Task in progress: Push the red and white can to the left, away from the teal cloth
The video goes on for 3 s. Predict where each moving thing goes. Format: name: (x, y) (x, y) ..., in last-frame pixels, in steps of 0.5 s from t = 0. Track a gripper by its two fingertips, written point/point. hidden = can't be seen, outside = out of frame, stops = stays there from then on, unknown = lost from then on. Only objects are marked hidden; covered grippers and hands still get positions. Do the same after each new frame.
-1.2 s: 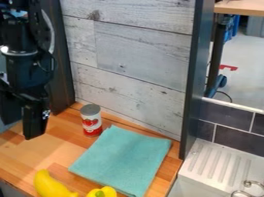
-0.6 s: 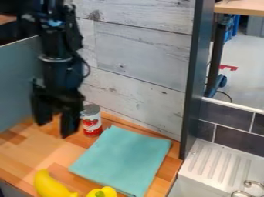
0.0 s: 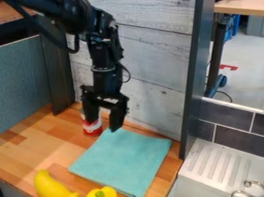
red and white can: (91, 120) (91, 120) (91, 120) (84, 118) (68, 114) (61, 113) (58, 113)
black robot gripper: (92, 121)/(114, 130) (106, 121)/(128, 128) (108, 121)/(130, 127) (92, 117)/(113, 124) (77, 114)/(98, 120) (67, 110)/(88, 116) (60, 104)/(82, 110)

